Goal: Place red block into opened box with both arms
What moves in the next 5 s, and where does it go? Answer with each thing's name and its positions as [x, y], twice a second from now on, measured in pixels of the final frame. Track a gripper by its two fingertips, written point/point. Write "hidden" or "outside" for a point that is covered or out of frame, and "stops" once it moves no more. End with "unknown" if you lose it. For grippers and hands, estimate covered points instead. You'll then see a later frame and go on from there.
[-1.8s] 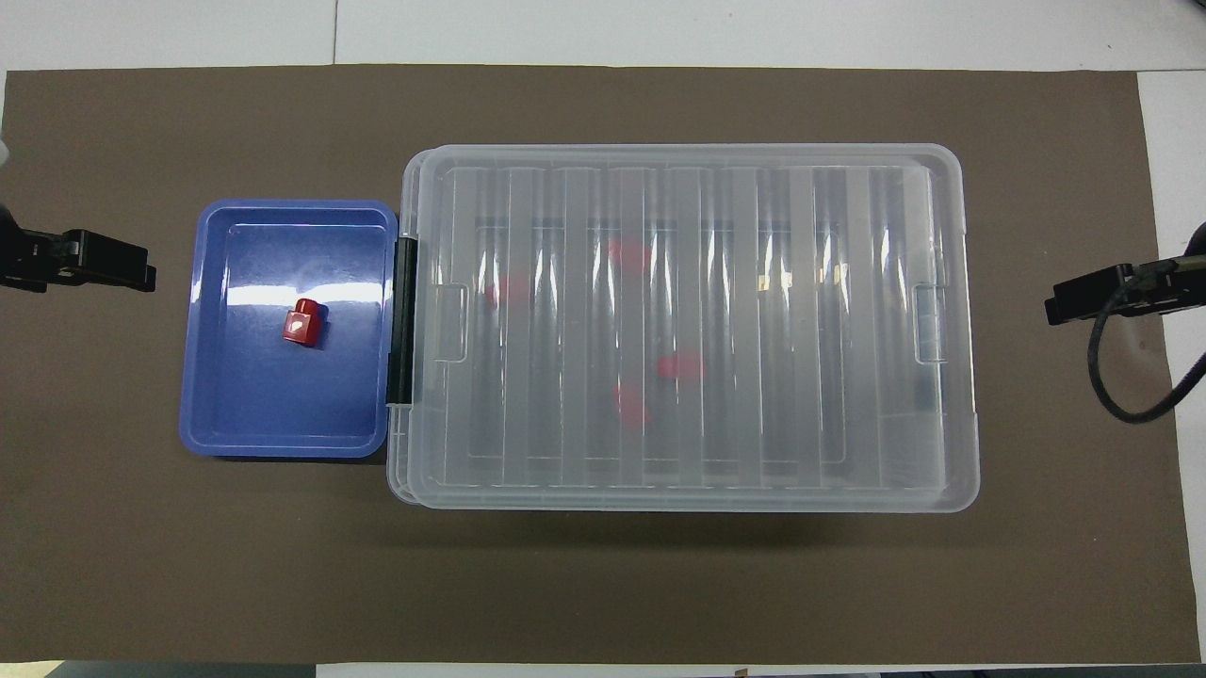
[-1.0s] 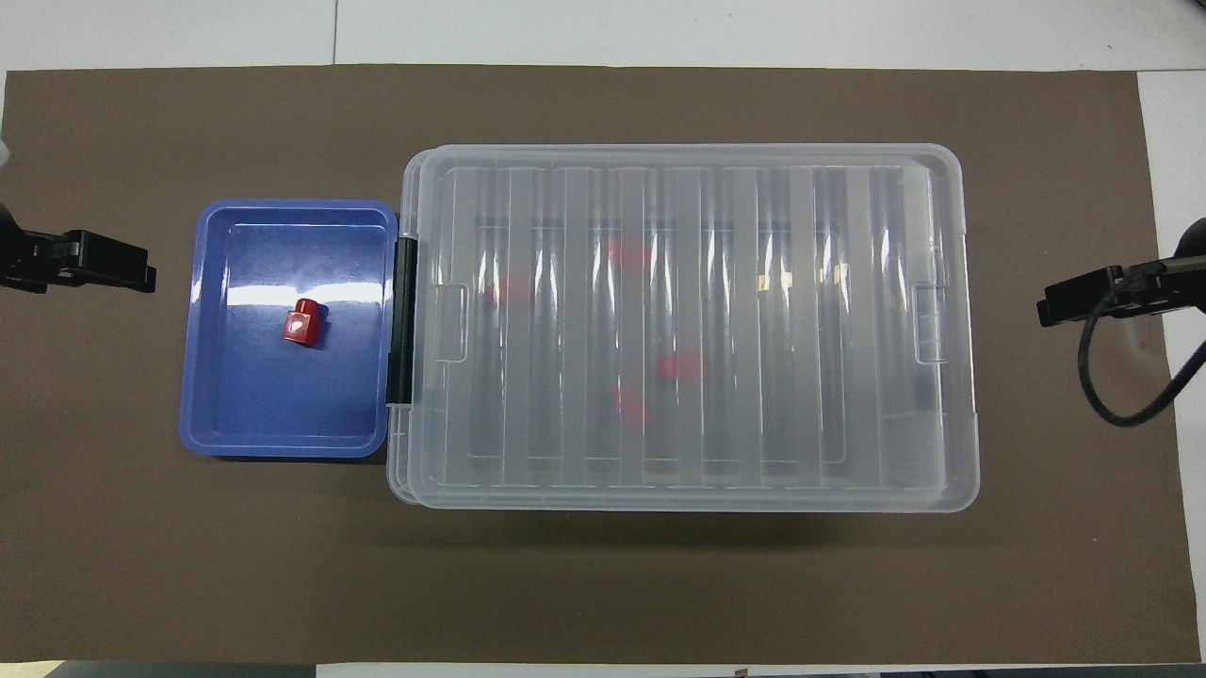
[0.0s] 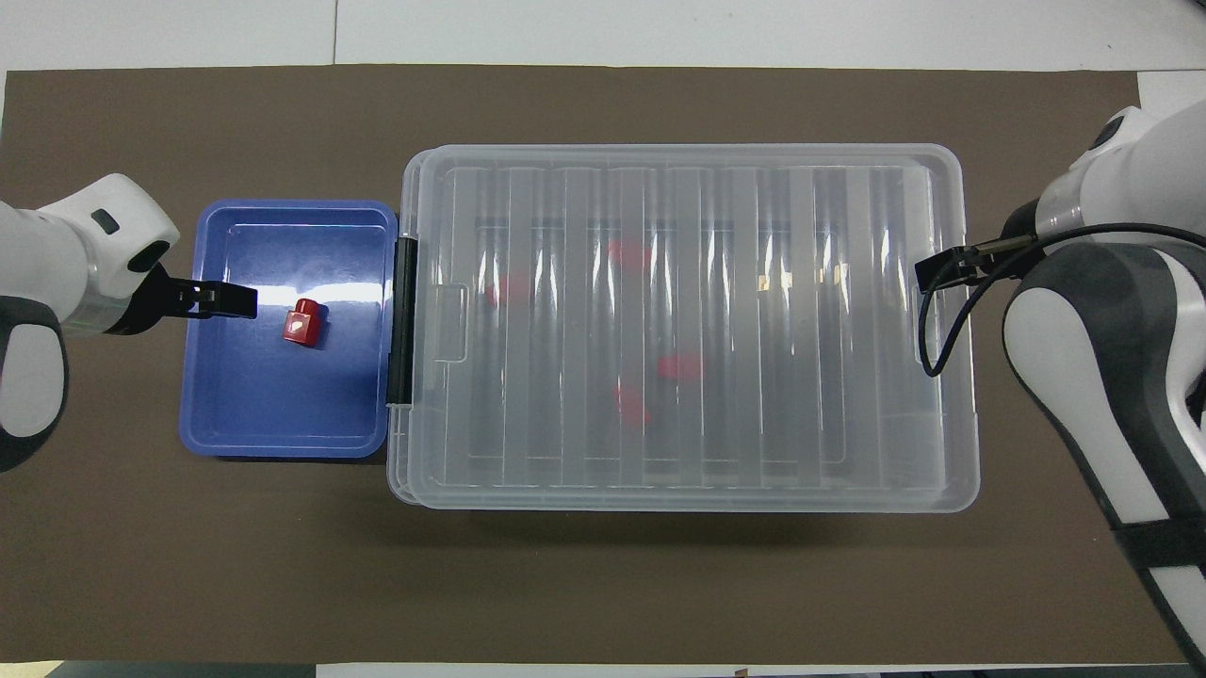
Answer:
red block: [301, 322] [301, 322] [301, 322] [301, 322] [301, 318] [280, 309] [300, 303] hidden hidden hidden hidden
clear ribbed plastic lid: [692, 328] [692, 328] [702, 329] [726, 329] [763, 329] [807, 331] [844, 332] [870, 333] [880, 333] stops
robot's left gripper: [246, 302]/[164, 302] [309, 300]/[237, 295] [323, 311]/[257, 300] [327, 319]/[262, 308] [313, 328]/[288, 324] [290, 317]/[264, 313] [296, 314]/[265, 311] [446, 346]/[416, 345] [523, 362]/[497, 364] [530, 374]/[505, 376] [541, 371]/[490, 376]
robot's right gripper: [1009, 270]/[929, 283] [999, 297]/[922, 309] [1032, 308]/[956, 318] [1052, 315]/[976, 325] [1095, 308]/[1018, 322] [1132, 307]/[1053, 324] [1179, 310]/[1101, 330] outside/[1129, 334] outside/[1134, 335] outside/[1133, 313] [1195, 294]/[1102, 307]

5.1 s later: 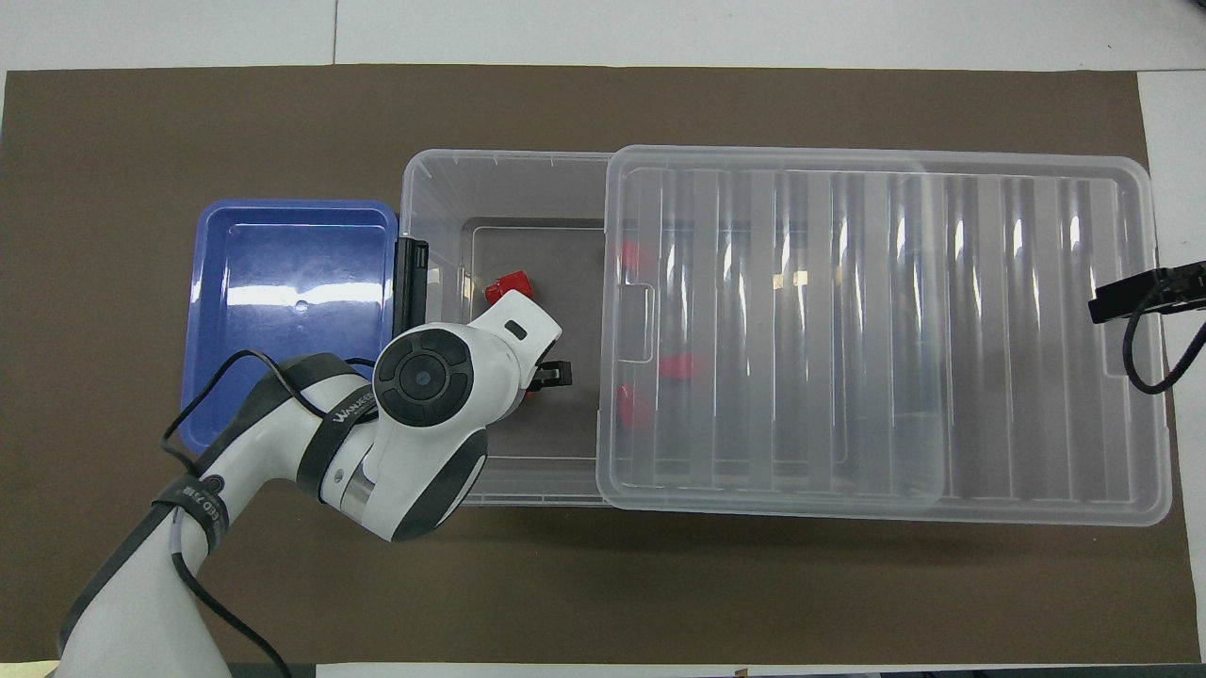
clear ribbed plastic lid: [882, 333] [882, 333] [882, 333] [882, 333] [867, 332] [801, 329] [741, 328] [715, 330] [713, 330] [700, 330] [688, 330]
robot's left gripper: [545, 369]/[480, 375] [499, 370]/[417, 380] [338, 327]/[253, 338] [220, 299]/[129, 307] [170, 281]/[72, 289] [154, 287]/[53, 292] stops
robot's right gripper: [1197, 297]/[1102, 309] outside/[1192, 316] outside [1199, 324]/[1199, 324] [1143, 315]/[1143, 315] [1060, 306]/[1059, 306] [1017, 308]/[1016, 308] [992, 312]/[991, 312] [991, 313]/[990, 313] [976, 313]/[975, 313] [1002, 310]/[967, 312]

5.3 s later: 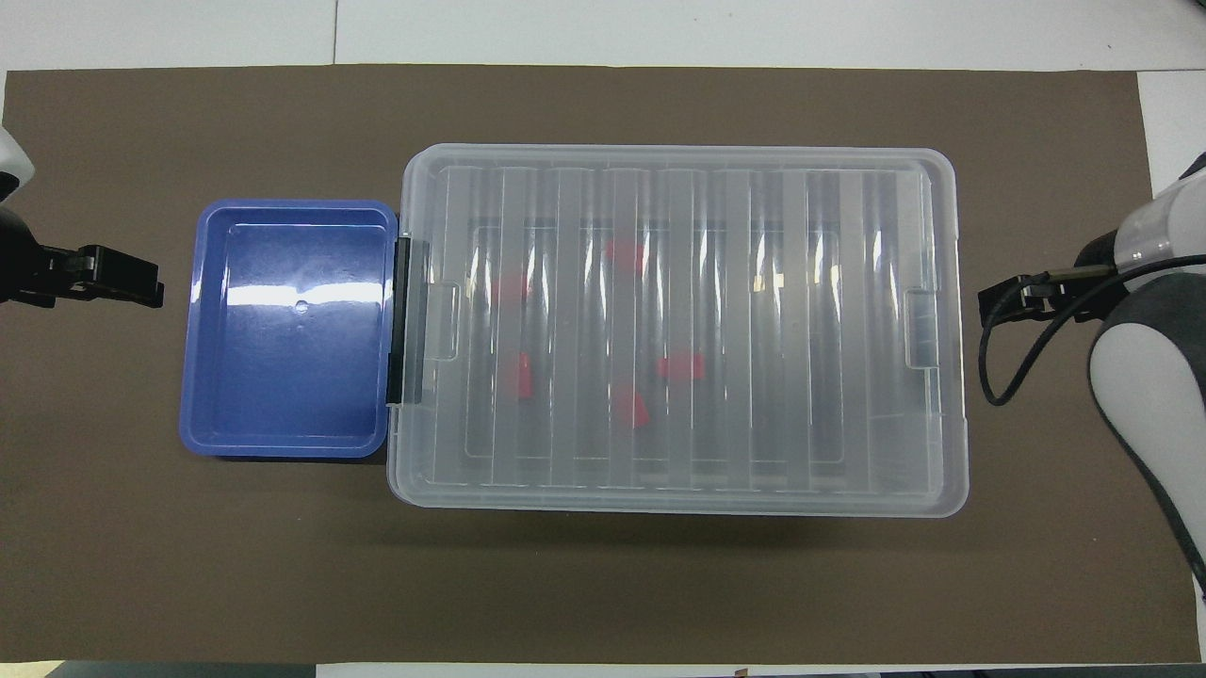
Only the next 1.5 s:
robot's right gripper: [1074, 310]/[991, 315] [1144, 325]/[1042, 330] [1163, 310]/[1059, 314] [1172, 306]/[1068, 309]

